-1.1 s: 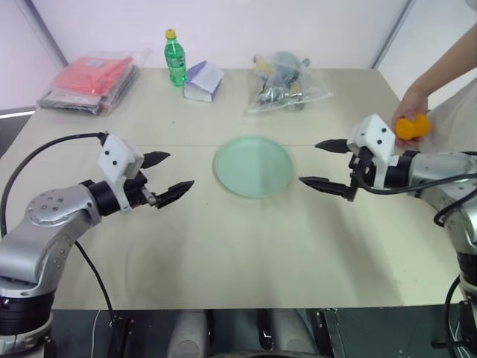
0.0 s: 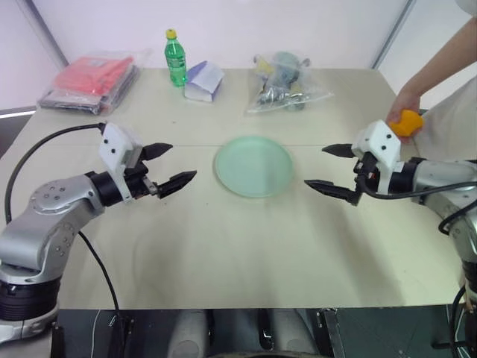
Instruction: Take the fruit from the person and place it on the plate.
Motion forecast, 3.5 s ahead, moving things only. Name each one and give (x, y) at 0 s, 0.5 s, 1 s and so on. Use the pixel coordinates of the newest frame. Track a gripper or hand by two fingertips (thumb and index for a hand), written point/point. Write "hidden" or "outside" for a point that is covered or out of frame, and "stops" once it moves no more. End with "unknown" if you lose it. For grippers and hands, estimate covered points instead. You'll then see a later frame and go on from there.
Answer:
orange-yellow fruit: (405, 123) (227, 49) (179, 95) (182, 94) (181, 93) (190, 100) (227, 132) (253, 167)
left gripper: (173, 146)/(197, 171) (174, 144)/(198, 169) (171, 131)/(199, 156) (156, 103)/(192, 125) (158, 81)/(192, 104) (177, 91)/(200, 105) (216, 123)/(236, 136) (244, 157)/(261, 169)
right gripper: (321, 150)/(304, 181) (322, 149)/(304, 181) (307, 126)/(286, 157) (297, 117)/(277, 147) (297, 122)/(277, 151) (304, 125)/(282, 154) (323, 140)/(301, 169) (326, 150)/(303, 179)
human hand: (391, 122)/(392, 133) (218, 31)/(211, 66) (172, 83)/(182, 95) (175, 83)/(185, 95) (174, 83)/(185, 94) (205, 91)/(213, 100) (332, 115)/(324, 122) (356, 118)/(344, 125)

